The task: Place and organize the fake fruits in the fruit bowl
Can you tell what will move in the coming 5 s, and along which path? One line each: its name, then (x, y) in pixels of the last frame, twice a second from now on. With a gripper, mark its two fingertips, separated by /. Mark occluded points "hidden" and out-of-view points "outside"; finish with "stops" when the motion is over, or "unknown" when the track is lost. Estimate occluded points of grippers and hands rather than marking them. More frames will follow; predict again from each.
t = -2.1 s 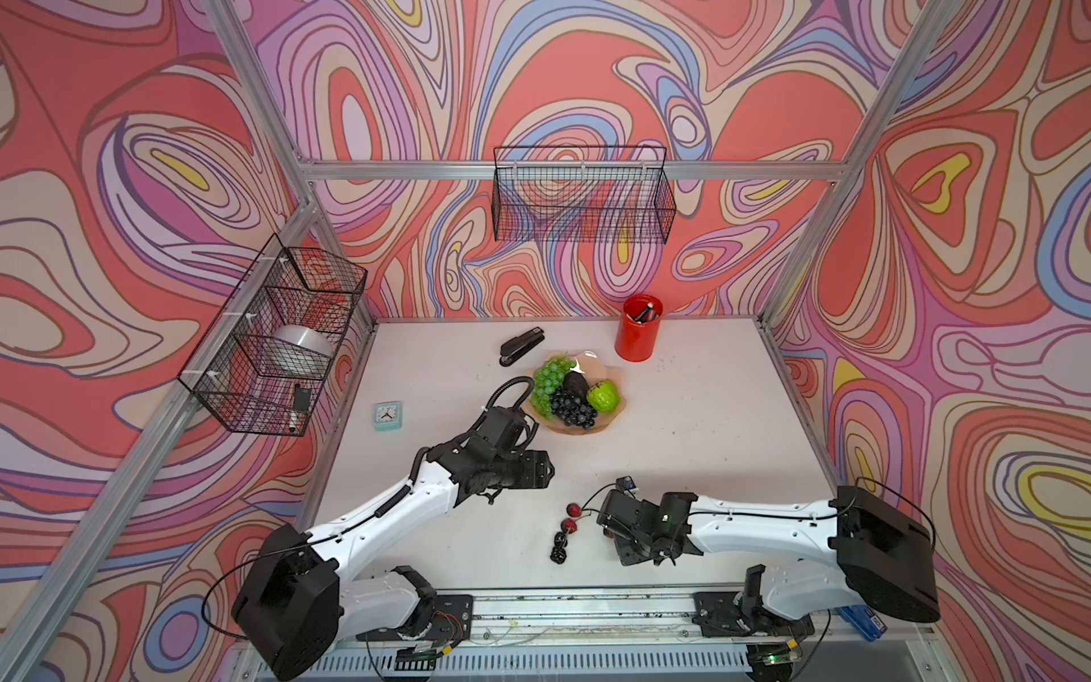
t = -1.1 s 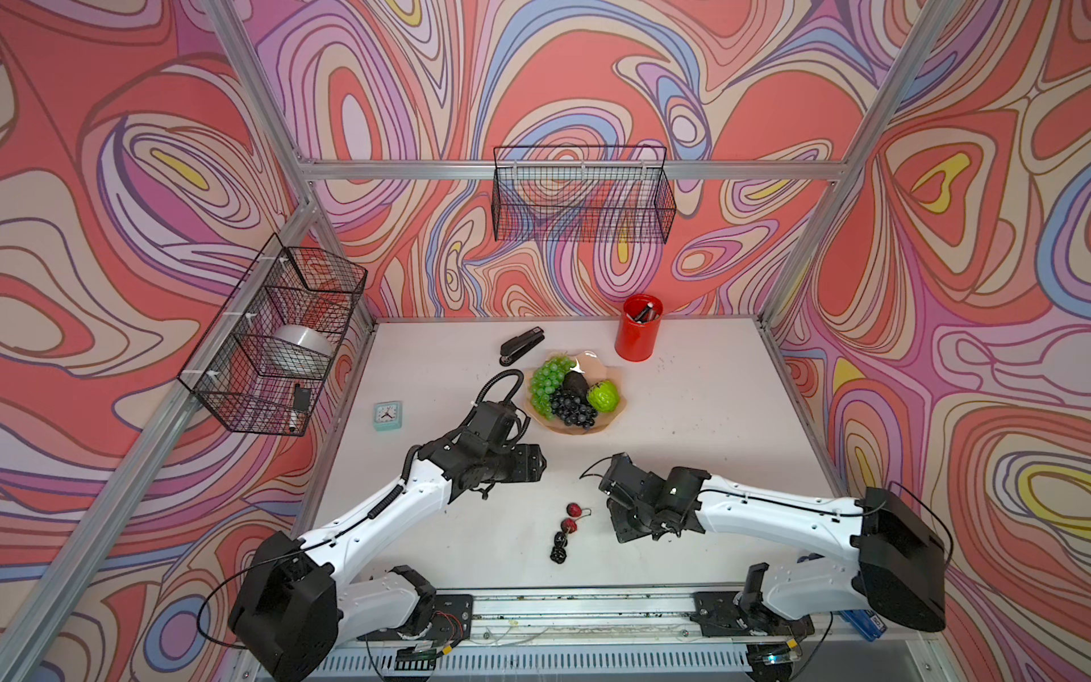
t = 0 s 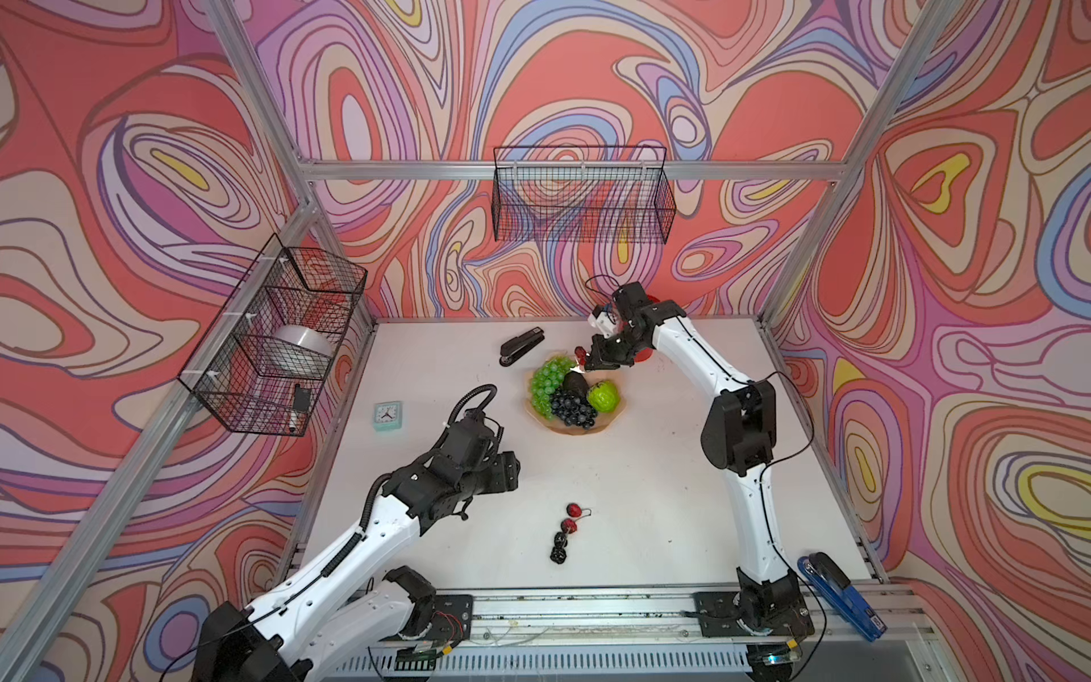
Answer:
red strawberry: (580, 355) (580, 363) (585, 371) (593, 379) stops
pair of black cherries: (559, 547) (559, 547) (559, 547) (559, 547) (559, 547) (559, 547) (559, 547) (556, 546) (549, 542) (551, 452) (576, 373)
robot's left gripper: (486, 469)/(519, 465) (486, 469)/(519, 465) (487, 470)/(519, 466) (492, 465)/(524, 462) (538, 488)/(567, 493) (562, 512)/(586, 523) (565, 526)/(578, 533) (568, 529)/(570, 530) (562, 523)/(562, 523) (556, 433)/(556, 433) (585, 367)/(585, 367)
robot's right gripper: (586, 367)/(587, 367) (586, 378)/(587, 378) (585, 378)/(588, 378) (587, 369)/(597, 369) (594, 375)/(606, 372) (630, 397)/(644, 396) (628, 396)/(642, 396) (626, 400)/(638, 400) (625, 400)/(636, 400) (622, 400)/(632, 401) (616, 410)/(627, 410)

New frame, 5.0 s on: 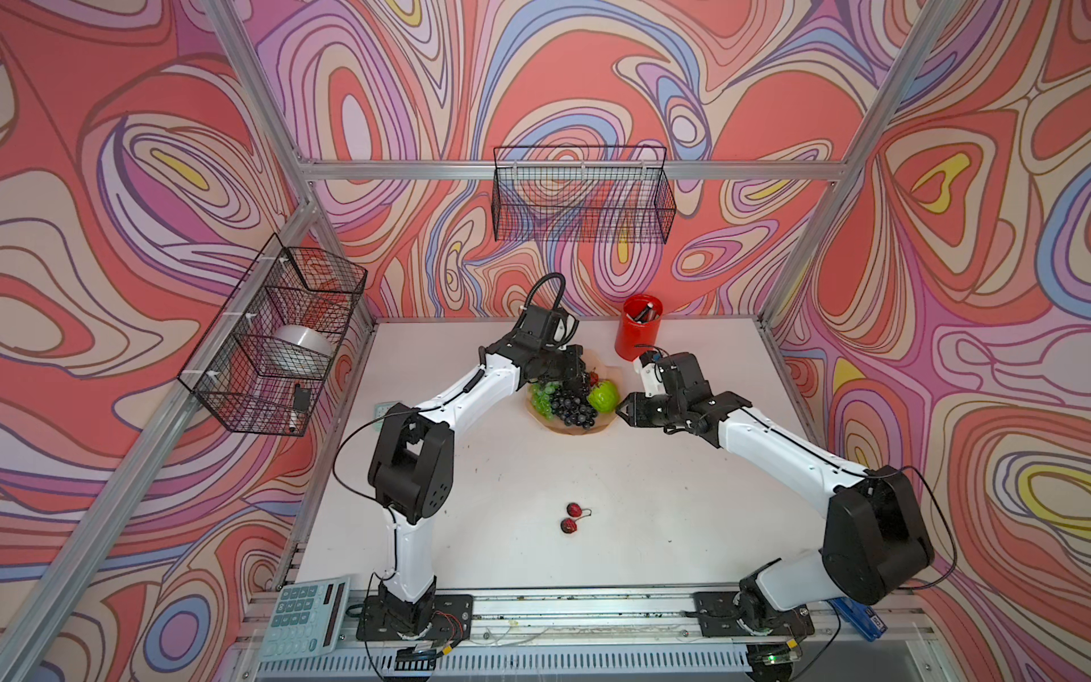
pair of red cherries: (573, 517) (573, 517) (573, 517) (573, 517) (573, 517) (573, 517) (572, 518) (573, 497) (578, 421) (579, 368) (577, 367)
robot's left gripper: (585, 367)/(585, 367) (583, 355)/(583, 355) (580, 356)/(586, 354) (566, 349)/(581, 346) (523, 407)/(548, 405) (499, 434)/(526, 431) (497, 436)/(525, 433) (497, 436)/(525, 433) (490, 437)/(519, 434) (478, 444)/(508, 440) (471, 450)/(502, 445)
robot's right gripper: (616, 410)/(627, 410) (612, 416)/(622, 416) (611, 417)/(621, 417) (592, 432)/(604, 430) (596, 484)/(610, 482) (581, 510)/(596, 509) (579, 516)/(587, 515) (580, 513)/(581, 513) (582, 418)/(583, 418) (582, 358)/(583, 358) (580, 358)/(581, 358)

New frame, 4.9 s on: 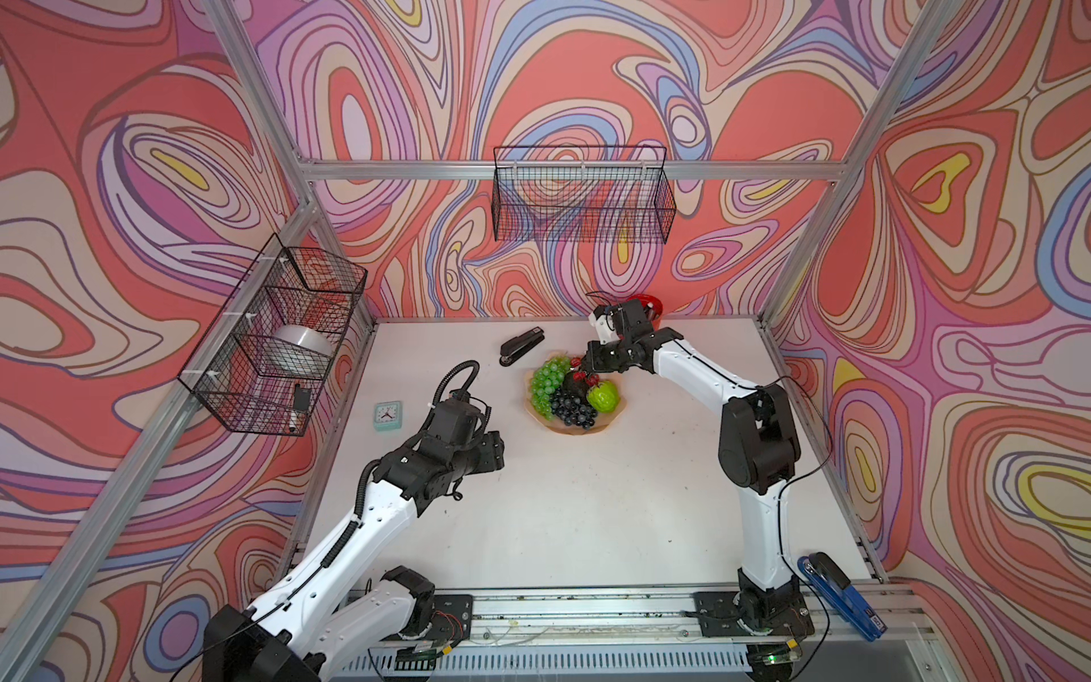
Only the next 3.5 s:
robot's left gripper: (472, 449)/(503, 445) (467, 449)/(498, 445) (467, 450)/(499, 445) (459, 443)/(503, 435) (422, 409)/(467, 404) (412, 432)/(453, 430) (418, 418)/(458, 415) (417, 414)/(458, 412)
robot's right gripper: (582, 362)/(583, 362) (578, 357)/(579, 357) (577, 357)/(587, 357) (583, 333)/(614, 331) (644, 373)/(686, 360) (688, 417)/(730, 416) (689, 399)/(728, 401) (687, 396)/(725, 398)

